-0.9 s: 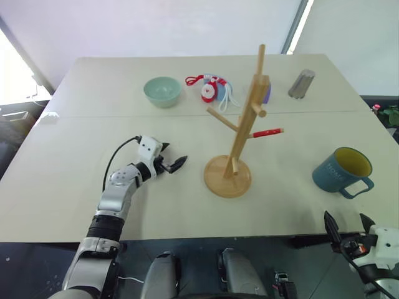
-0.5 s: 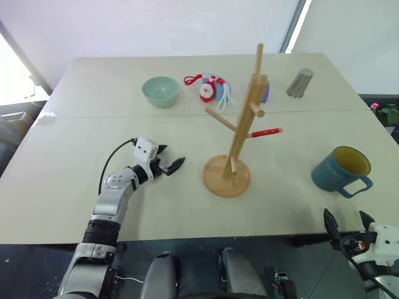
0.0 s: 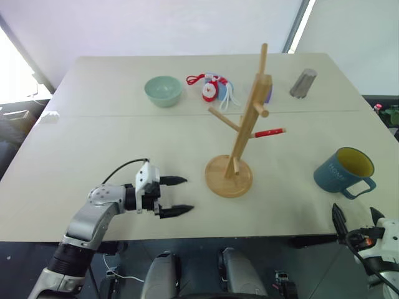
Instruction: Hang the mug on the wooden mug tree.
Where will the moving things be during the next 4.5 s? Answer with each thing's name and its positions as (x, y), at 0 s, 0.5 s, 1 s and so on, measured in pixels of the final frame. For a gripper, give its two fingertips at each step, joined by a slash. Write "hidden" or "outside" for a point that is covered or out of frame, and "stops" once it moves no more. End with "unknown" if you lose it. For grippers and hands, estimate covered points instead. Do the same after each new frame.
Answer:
blue mug with yellow interior: (342, 171) (342, 171) (342, 171) (342, 171) (324, 175) (280, 163) (274, 156) (265, 154) (262, 157) (260, 158)
left gripper: (188, 180)/(195, 207) (209, 184)/(213, 217) (209, 185)/(214, 217) (210, 185)/(215, 217) (206, 183)/(212, 215) (195, 165)/(203, 192) (189, 154)/(199, 179) (185, 140)/(195, 166) (176, 140)/(190, 161) (161, 140)/(180, 154)
right gripper: (334, 203)/(370, 207) (348, 192)/(387, 200) (345, 188)/(372, 193) (343, 183)/(357, 187) (342, 178)/(348, 179) (301, 148)/(304, 143) (290, 135)/(294, 129) (277, 132)/(280, 126) (285, 133)/(297, 122) (292, 140)/(312, 128)

